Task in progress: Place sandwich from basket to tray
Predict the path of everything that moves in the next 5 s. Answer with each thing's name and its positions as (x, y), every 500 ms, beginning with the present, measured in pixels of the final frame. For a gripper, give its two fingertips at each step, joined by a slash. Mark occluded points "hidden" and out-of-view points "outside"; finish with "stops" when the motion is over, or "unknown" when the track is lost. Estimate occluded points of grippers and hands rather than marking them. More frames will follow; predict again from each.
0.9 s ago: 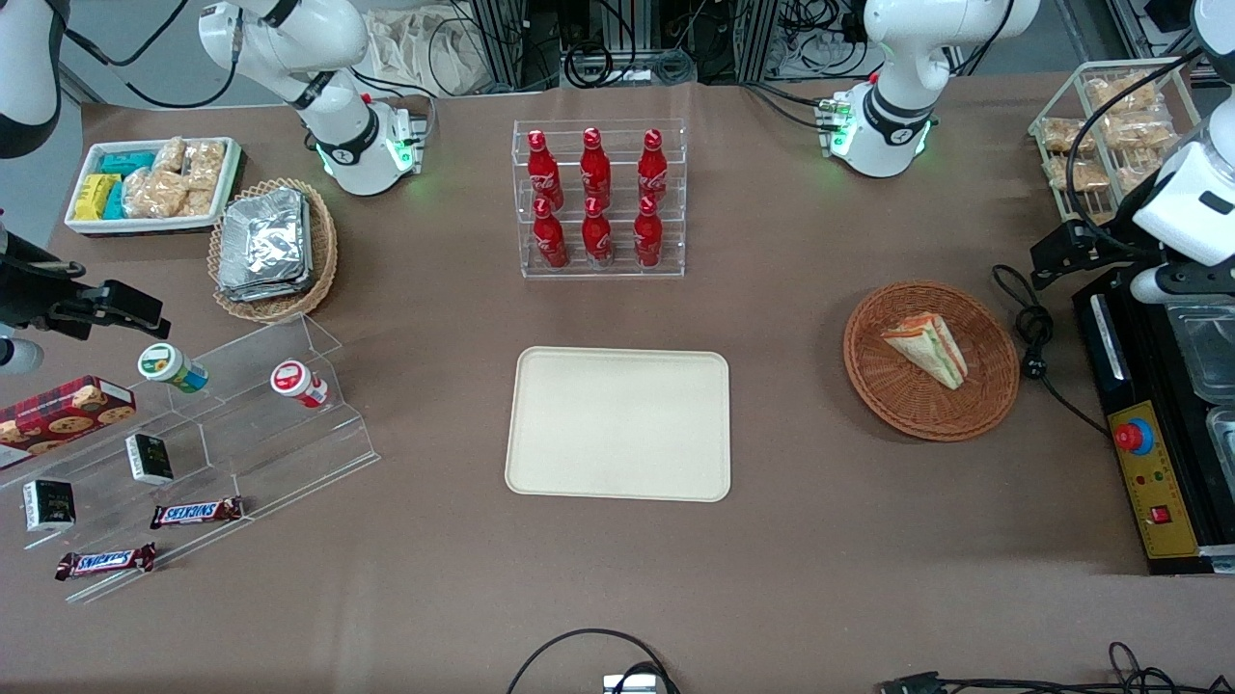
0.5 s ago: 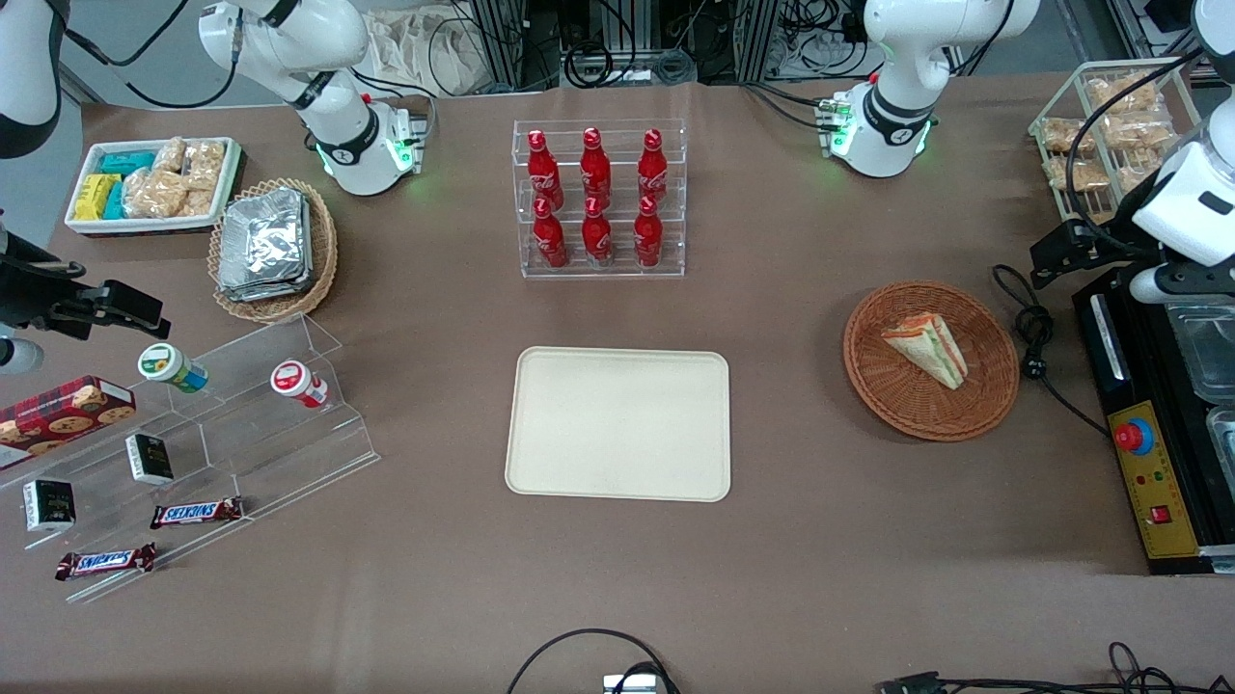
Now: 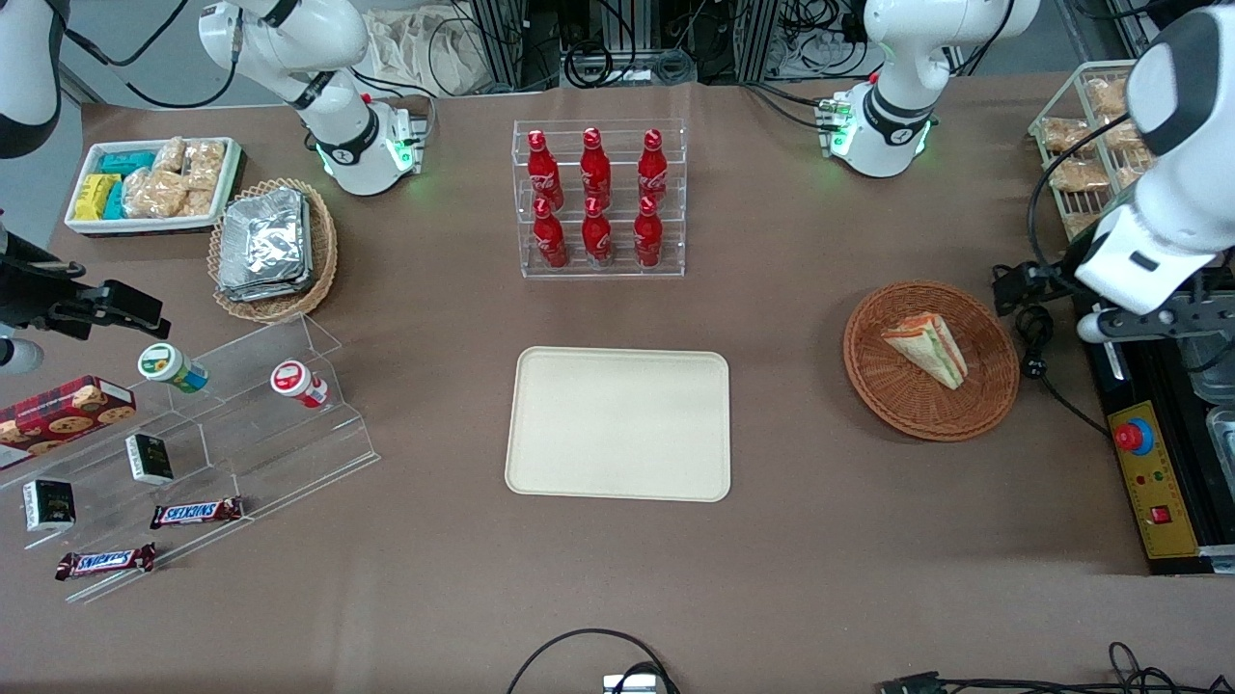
wrapped triangular sandwich: (928, 347) (928, 347) (928, 350) (928, 352) (928, 353) (927, 353) (925, 353) (914, 351) (865, 358) (795, 375) (749, 390)
gripper: (1002, 309)/(1075, 303) (955, 331)/(1011, 313) (928, 338)/(974, 316) (917, 344)/(959, 322) (910, 351)/(949, 330) (914, 346)/(934, 335) (917, 343)/(931, 336) (907, 328)/(926, 328) (863, 336)/(877, 339) (788, 349)/(803, 352) (724, 365)/(743, 369)

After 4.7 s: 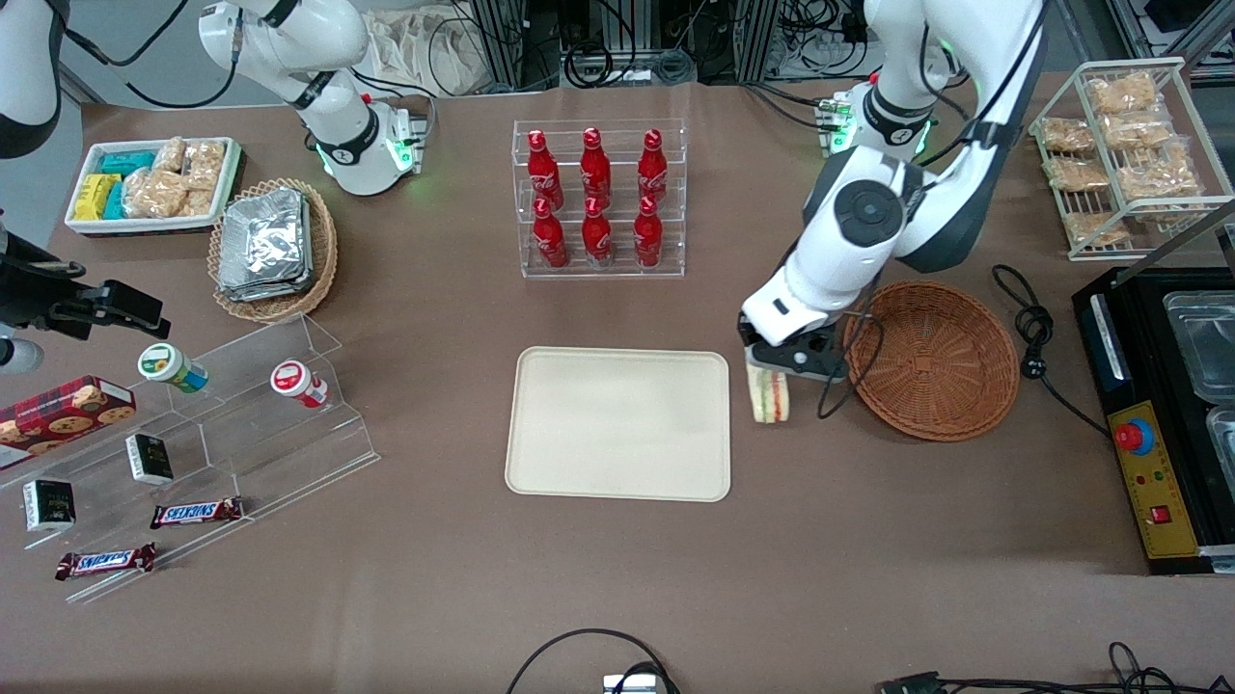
wrapped triangular sandwich: (768, 384) (738, 394) (707, 405) (690, 411) stops
gripper: (760, 356)/(775, 359) (711, 372)/(730, 376) (686, 391)/(704, 395) (680, 393)/(701, 396) (663, 394)/(713, 401) (671, 408)/(727, 407) (739, 419)/(800, 407) (839, 413)/(905, 390) (923, 388)/(997, 369) (976, 371)/(1056, 360) (1018, 320)/(1102, 318)

